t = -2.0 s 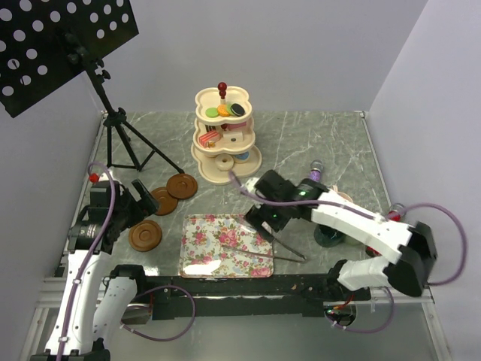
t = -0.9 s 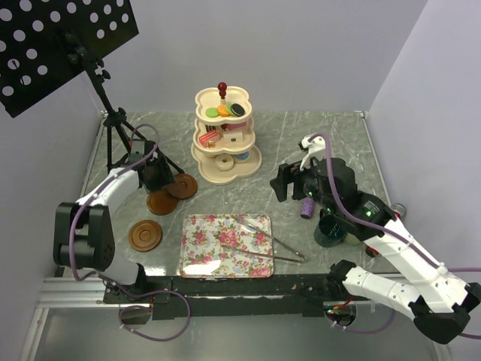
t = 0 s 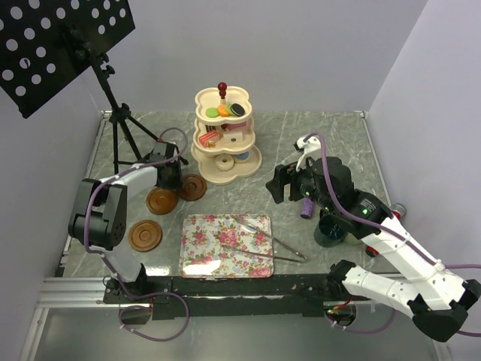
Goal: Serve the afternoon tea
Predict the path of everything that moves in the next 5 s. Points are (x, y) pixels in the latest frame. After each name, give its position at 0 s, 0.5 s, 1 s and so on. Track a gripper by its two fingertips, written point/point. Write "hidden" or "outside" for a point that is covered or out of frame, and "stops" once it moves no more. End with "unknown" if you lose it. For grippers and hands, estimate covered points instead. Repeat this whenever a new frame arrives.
dark brown wooden coaster: (192, 187) (200, 192) (209, 197) (216, 199) (221, 200) (221, 200) (222, 200) (228, 198) (248, 193) (261, 186) (264, 181)
brown wooden coaster: (162, 201) (162, 201) (162, 201) (162, 201) (162, 201) (162, 201) (163, 201) (165, 201) (195, 201) (224, 199) (239, 199)
robot's left gripper: (176, 187)/(182, 186) (185, 191)/(191, 191) (196, 195)/(202, 195) (197, 199)/(216, 197) (162, 201)/(185, 190) (156, 203)/(179, 192) (160, 202)/(183, 194) (170, 197)/(189, 191) (201, 197)/(220, 193) (231, 197)/(248, 194) (248, 196)/(266, 195)
robot's right gripper: (267, 183)/(288, 175) (266, 184)/(288, 175) (265, 186)/(286, 177) (262, 193)/(282, 185) (242, 207)/(260, 196) (222, 202)/(237, 193) (222, 202)/(238, 195) (240, 195)/(257, 191) (261, 187)/(278, 186) (275, 181)/(292, 182) (272, 180)/(292, 180)

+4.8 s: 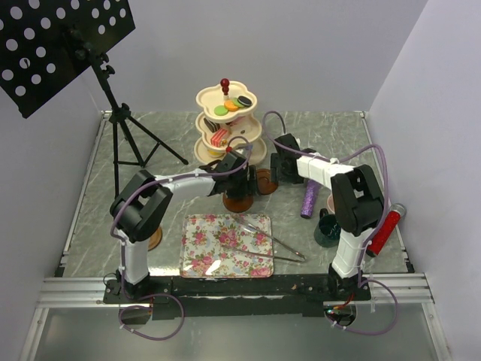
dark brown wooden coaster: (264, 181) (264, 181) (264, 181) (267, 177) (270, 173) stops
brown wooden coaster: (238, 199) (241, 199) (243, 199) (250, 197) (255, 196) stops
light brown wooden coaster: (145, 235) (145, 235) (145, 235) (145, 235) (145, 235) (145, 235) (145, 235) (145, 235) (145, 235) (153, 222) (203, 201)
robot's left gripper: (243, 197)/(260, 195) (244, 192)/(266, 192) (225, 201)/(248, 202) (232, 202)/(250, 203) (243, 193)/(261, 193) (220, 186)/(245, 184) (156, 225)/(176, 207) (147, 231)/(167, 215) (145, 230)/(165, 214) (158, 217)/(173, 209) (210, 196)/(224, 191)
robot's right gripper: (276, 181)/(293, 182) (269, 181)/(289, 182) (263, 195)/(282, 194) (265, 191)/(284, 190) (273, 185)/(292, 186) (269, 178)/(288, 177) (258, 201)/(276, 198) (254, 202)/(272, 198) (256, 203)/(274, 199) (259, 201)/(277, 198) (256, 204)/(274, 201)

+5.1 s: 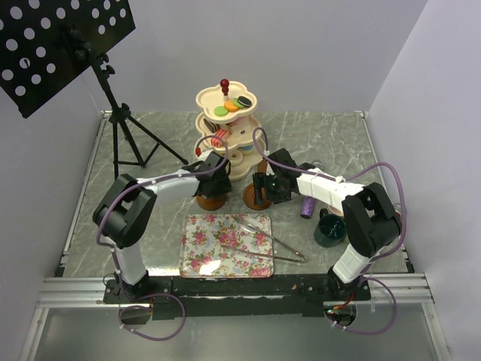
light brown wooden coaster: (211, 197) (226, 196) stops
pink cup: (340, 203) (340, 203) (340, 203) (340, 203) (340, 203) (340, 203) (340, 203) (329, 196) (327, 188) (306, 167) (280, 166)
robot's left gripper: (216, 195)/(229, 190) (232, 195)/(245, 191) (229, 194)/(249, 190) (213, 161)/(238, 157) (152, 163)/(177, 154) (148, 169)/(173, 161) (149, 172)/(173, 164) (146, 171)/(172, 164) (147, 175)/(172, 167) (145, 168)/(170, 159) (141, 166)/(167, 157)
robot's right gripper: (255, 204)/(273, 202) (254, 204)/(272, 204) (257, 200)/(276, 201) (293, 178)/(314, 181) (339, 195)/(358, 203) (340, 198)/(358, 201) (339, 197)/(350, 197) (342, 195)/(342, 195) (348, 190)/(348, 190) (313, 165)/(313, 165) (291, 162)/(291, 162)

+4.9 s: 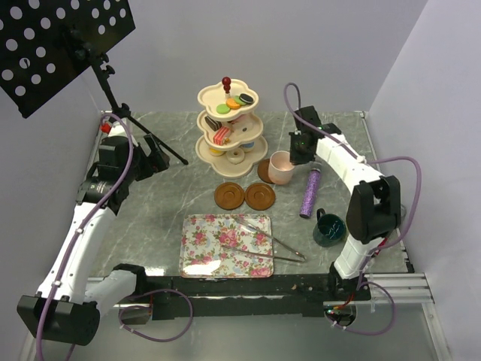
pink cup: (282, 167) (276, 164) (274, 163) stops
dark green mug: (330, 229) (330, 229) (330, 229) (330, 229) (330, 229) (330, 229) (330, 229) (330, 229) (329, 227) (329, 216) (325, 207)
robot's right gripper: (295, 163)/(295, 163) (288, 161)/(288, 161) (287, 161)/(287, 161) (285, 160)/(285, 160) (280, 159)/(291, 161) (283, 150)/(300, 152) (316, 202)/(334, 205) (313, 221)/(328, 225) (315, 221)/(316, 222) (321, 208)/(321, 208) (311, 184)/(320, 196)

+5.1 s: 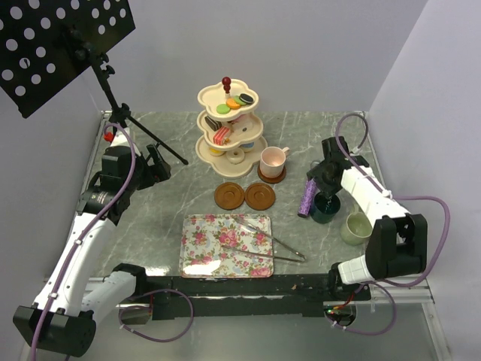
dark green mug: (325, 206) (325, 206) (325, 206) (322, 205) (302, 192) (273, 190) (263, 189) stops
robot's right gripper: (311, 181)/(321, 193) (331, 186)/(346, 190) (327, 202)/(342, 201) (334, 205)/(334, 205) (315, 197)/(316, 197) (283, 197)/(283, 197) (274, 193)/(274, 193) (273, 191)/(274, 191) (274, 192)/(274, 192) (266, 189)/(280, 191) (323, 169)/(338, 177)

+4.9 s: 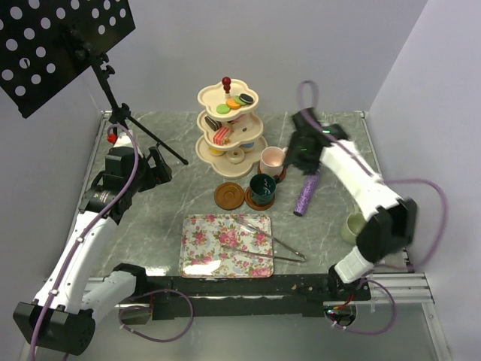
light green cup: (357, 228) (357, 228) (357, 228) (348, 221) (341, 208) (336, 197) (336, 197) (334, 195) (326, 190) (276, 170) (234, 169)
robot's right gripper: (288, 168)/(304, 173) (351, 205)/(364, 215) (339, 216)/(348, 224) (339, 212)/(339, 212) (329, 184)/(333, 192) (342, 174)/(352, 183) (344, 194)/(354, 197) (346, 196)/(349, 197) (340, 198)/(340, 198) (299, 172)/(299, 172) (241, 174)/(241, 174)

